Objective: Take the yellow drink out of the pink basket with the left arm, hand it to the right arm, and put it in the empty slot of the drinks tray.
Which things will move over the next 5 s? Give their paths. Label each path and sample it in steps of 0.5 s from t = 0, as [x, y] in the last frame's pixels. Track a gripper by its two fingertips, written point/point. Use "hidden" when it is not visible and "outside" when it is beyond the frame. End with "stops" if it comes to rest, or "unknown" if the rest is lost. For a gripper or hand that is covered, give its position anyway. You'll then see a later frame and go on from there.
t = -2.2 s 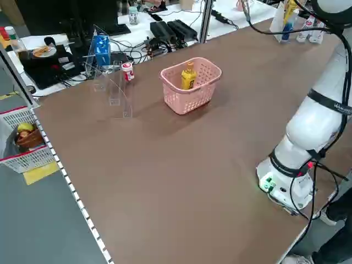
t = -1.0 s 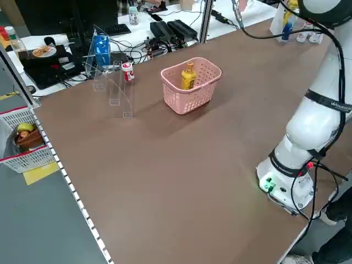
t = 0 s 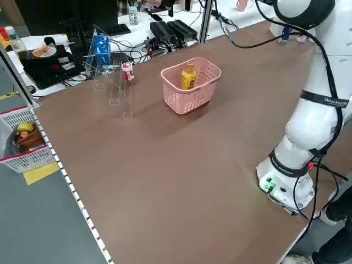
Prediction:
gripper: [171, 15]/[188, 10] [172, 25]/[188, 20] [172, 35]/[188, 30] [173, 44]/[188, 39] [173, 49]/[188, 43] [175, 53]/[189, 46] [177, 55]/[190, 48] [179, 59]/[192, 51] [182, 62]/[194, 55] [184, 66]/[196, 58] [184, 69]/[196, 61]

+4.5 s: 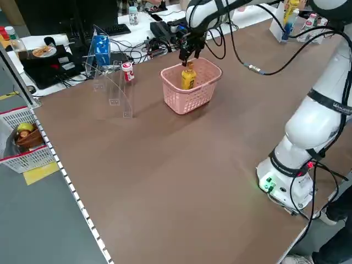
yellow drink bottle: [188, 83] [188, 83] [188, 83] [188, 83] [188, 83] [188, 83] [188, 83] [188, 83] [188, 80] [188, 66] [188, 52]
gripper: [184, 66]/[196, 58] [184, 69]/[196, 61] [185, 70]/[195, 62] [185, 70]/[195, 63] [186, 70]/[194, 64] [187, 69]/[194, 65] [187, 69]/[194, 65] [187, 69]/[194, 65] [187, 66]/[194, 62] [188, 49]/[194, 45] [188, 32]/[195, 28]

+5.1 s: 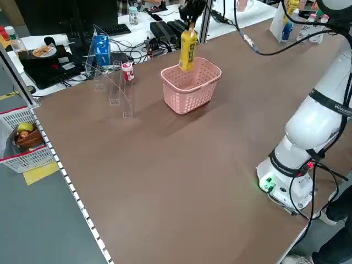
yellow drink bottle: [188, 49] [198, 36] [208, 22] [221, 23] [235, 27] [245, 32] [251, 38] [253, 42] [255, 46] [255, 49] [258, 51]
gripper: [188, 29]/[195, 24] outside outside outside outside [249, 12]/[254, 9] [256, 19]/[260, 17] [259, 25]/[262, 22] [260, 30]/[263, 27] [261, 34]/[264, 30] [264, 37]/[267, 33]

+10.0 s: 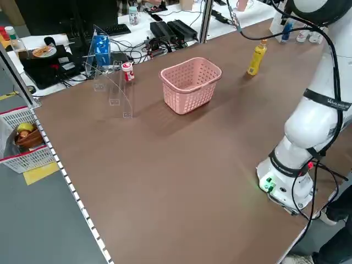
yellow drink bottle: [257, 58] [257, 58] [257, 58] [257, 58] [256, 56] [256, 55] [263, 41] [277, 21] [292, 4] [304, 3] [304, 5]
gripper: outside outside outside [262, 43]/[264, 38] [262, 42]/[264, 38] [261, 41]/[264, 37] [269, 26]/[271, 23] [276, 12]/[279, 9] outside outside outside

